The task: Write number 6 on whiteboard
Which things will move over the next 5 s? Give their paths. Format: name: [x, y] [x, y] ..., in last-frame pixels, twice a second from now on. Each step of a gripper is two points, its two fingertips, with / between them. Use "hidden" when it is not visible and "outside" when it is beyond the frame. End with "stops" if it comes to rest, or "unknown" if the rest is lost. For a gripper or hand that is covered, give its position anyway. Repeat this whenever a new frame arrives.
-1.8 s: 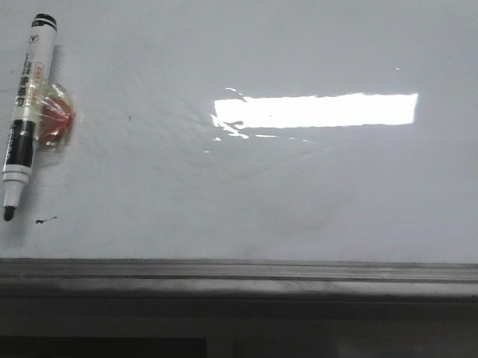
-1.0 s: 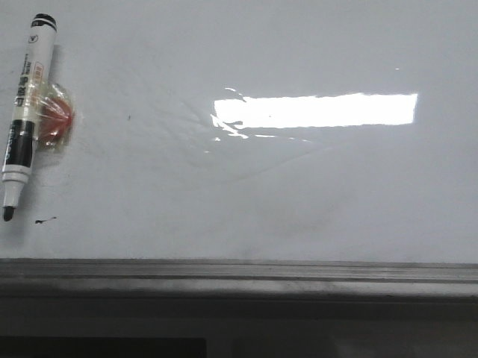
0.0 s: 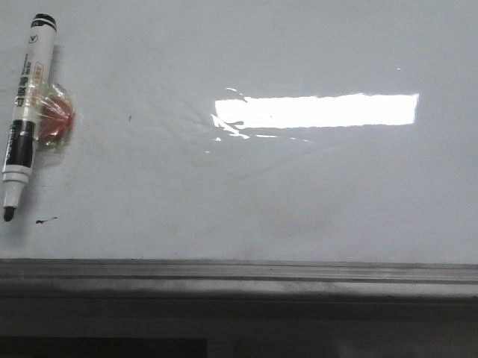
black-and-white marker with taped red magnet: [29, 114] [29, 114] [29, 114] [29, 114] [29, 114] [42, 114] [54, 113] [96, 103] [117, 87] [135, 72] [151, 78]
left gripper: outside outside outside outside [7, 108]/[0, 86] [27, 135]/[15, 114] [46, 163]/[30, 142] [81, 172]/[58, 144] [106, 162]/[78, 126] [130, 151]/[97, 108] [125, 136]/[87, 76]
right gripper: outside outside outside outside outside outside outside outside outside [136, 18]/[203, 28] [143, 24]/[209, 31]

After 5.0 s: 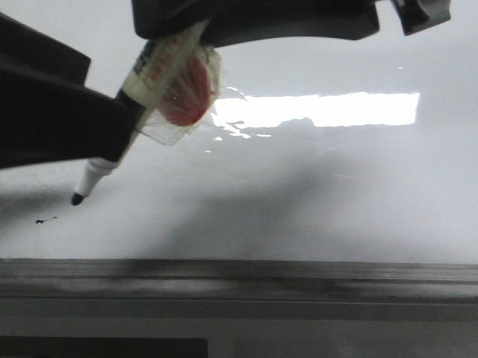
black-and-white marker with taped red magnet: [151, 78] [167, 6] [198, 110] [173, 92] [148, 74] [120, 75] [110, 83] [90, 96] [68, 111] [45, 125] [40, 128]
left gripper: [125, 136]/[87, 76] outside outside outside [76, 117]/[52, 69] [125, 162]/[91, 120] [123, 171]/[87, 137] [96, 149]/[64, 119] [63, 119]/[38, 94] [30, 89]/[11, 68] outside
right gripper: [143, 24]/[209, 31] outside [188, 66]/[233, 72] [162, 43]/[215, 47] [137, 20]/[198, 21] [107, 16]/[175, 19] [62, 12]/[183, 41] [85, 8]/[189, 36] [127, 4]/[193, 22] [169, 1]/[196, 9] outside

